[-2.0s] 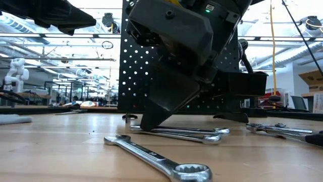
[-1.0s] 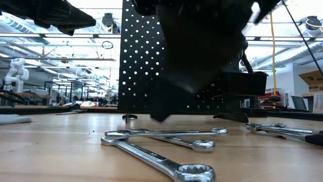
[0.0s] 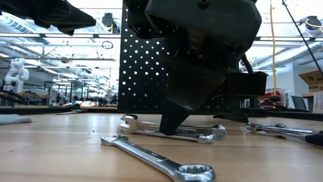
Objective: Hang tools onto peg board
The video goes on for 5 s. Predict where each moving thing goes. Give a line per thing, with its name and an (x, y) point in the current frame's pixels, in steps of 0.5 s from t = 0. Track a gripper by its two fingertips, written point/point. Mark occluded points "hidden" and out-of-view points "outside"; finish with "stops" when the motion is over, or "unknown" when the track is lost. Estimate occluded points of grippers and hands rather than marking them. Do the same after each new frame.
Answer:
small silver wrench: (173, 128) (172, 112) hidden hidden hidden hidden hidden hidden hidden hidden hidden
right gripper: (166, 134)/(168, 130) (165, 114)/(167, 111) outside outside outside outside outside outside outside outside outside

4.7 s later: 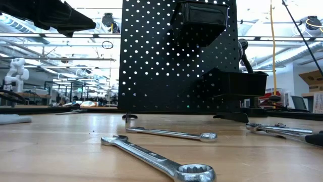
left gripper: (95, 25)/(71, 36) (95, 25)/(71, 36) (95, 25)/(71, 36) (95, 25)/(71, 36) (98, 28)/(72, 38) (99, 30)/(73, 39) stops

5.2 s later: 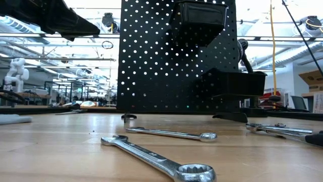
medium silver wrench: (172, 134) (172, 134) (172, 134) (172, 134) (172, 134) (172, 134) (172, 134) (172, 134) (182, 133) (226, 130) (241, 141)

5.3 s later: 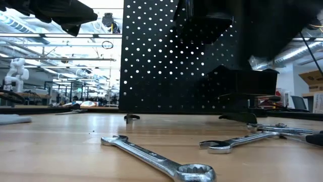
medium silver wrench: (241, 141) (241, 141) (235, 140) (226, 140) (217, 142) (212, 144) stops
right gripper: (263, 60)/(241, 66) (267, 136)/(240, 124) (257, 142)/(245, 137) (249, 141)/(241, 136) (221, 99)/(214, 97) (200, 66)/(193, 64) outside outside outside outside outside

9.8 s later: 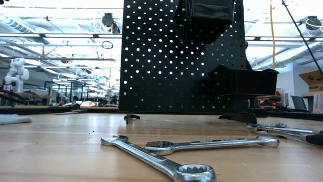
medium silver wrench: (212, 144) (212, 144) (212, 144) (212, 144) (212, 144) (212, 145) (151, 143) (147, 144) (146, 143) (143, 141) (141, 140)
large silver wrench: (156, 159) (156, 159) (156, 159) (156, 159) (156, 159) (156, 159) (86, 167) (79, 167) stops
right gripper: outside outside (230, 67)/(212, 71) (259, 134)/(234, 122) (266, 150)/(249, 141) (265, 149)/(254, 143) (207, 136)/(198, 130) (177, 142)/(167, 133) (163, 149)/(157, 142) (158, 146)/(155, 141) (153, 145)/(151, 141)

